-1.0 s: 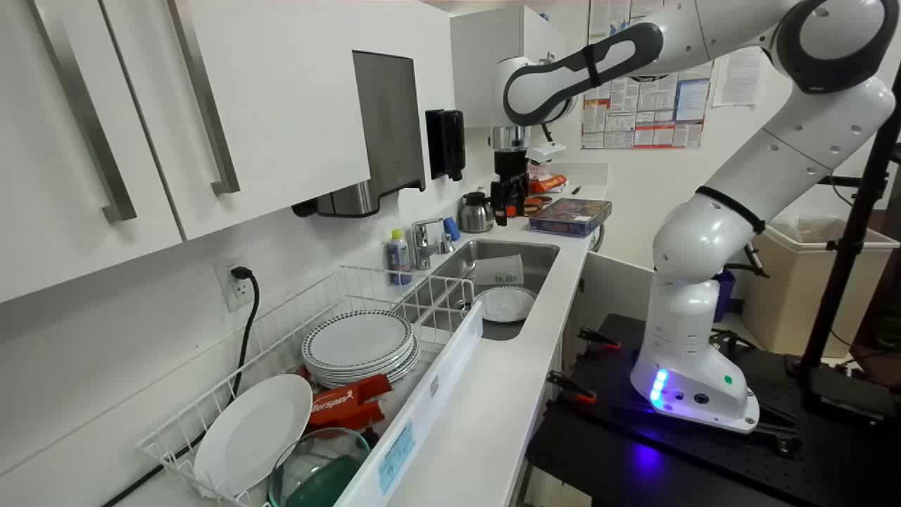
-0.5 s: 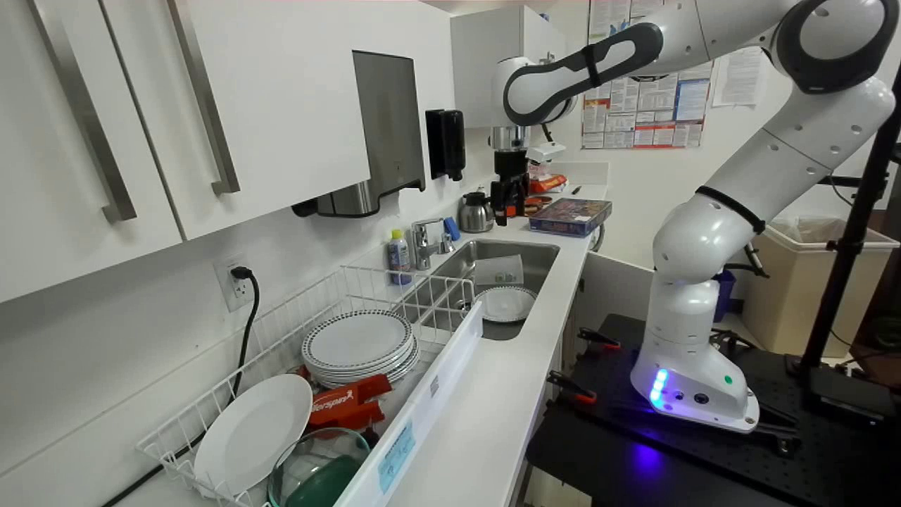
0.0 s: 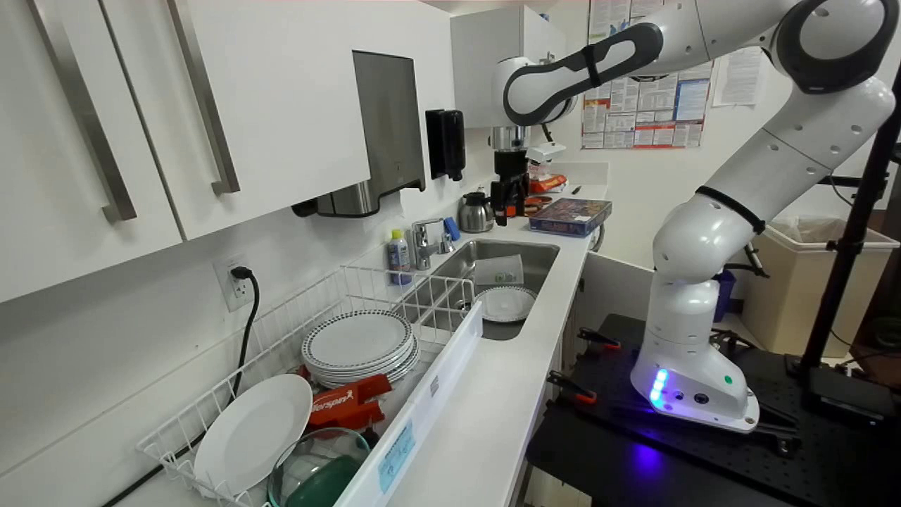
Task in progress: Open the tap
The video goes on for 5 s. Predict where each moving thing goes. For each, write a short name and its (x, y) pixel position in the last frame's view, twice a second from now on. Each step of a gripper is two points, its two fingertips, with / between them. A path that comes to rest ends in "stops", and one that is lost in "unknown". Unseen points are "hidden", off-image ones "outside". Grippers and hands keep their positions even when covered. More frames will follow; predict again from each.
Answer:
gripper: (518, 216)/(502, 225) (512, 207)/(493, 212) (516, 193)/(494, 190) (515, 194)/(493, 190) (508, 192)/(487, 185) (493, 207)/(475, 196) (490, 213)/(473, 202) (481, 217)/(465, 203) (461, 222)/(447, 207) (451, 226)/(437, 211) (449, 227)/(435, 211)

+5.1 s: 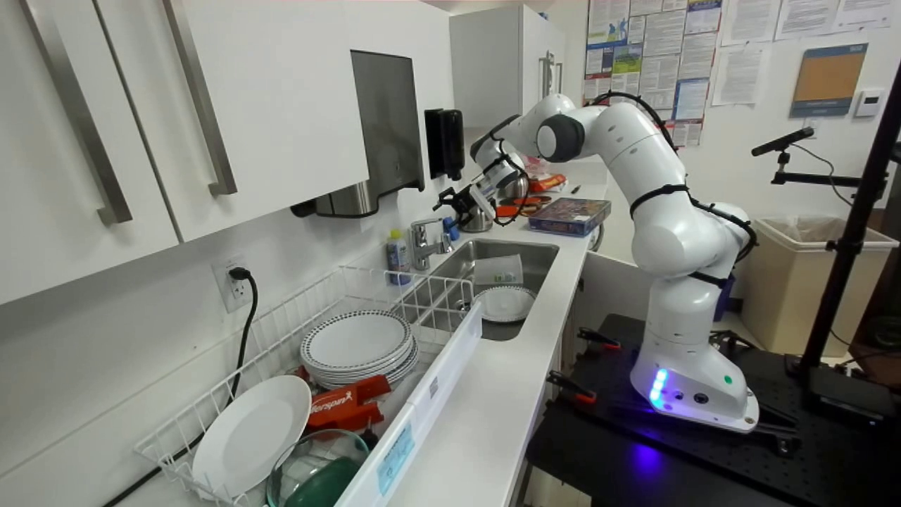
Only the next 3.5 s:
gripper: (449, 227)/(435, 211) (442, 229)/(429, 214) (435, 223)/(431, 217) (431, 217)/(429, 215) (429, 216)/(427, 214) (442, 206)/(433, 199) (464, 195)/(446, 184) (485, 190)/(465, 183)

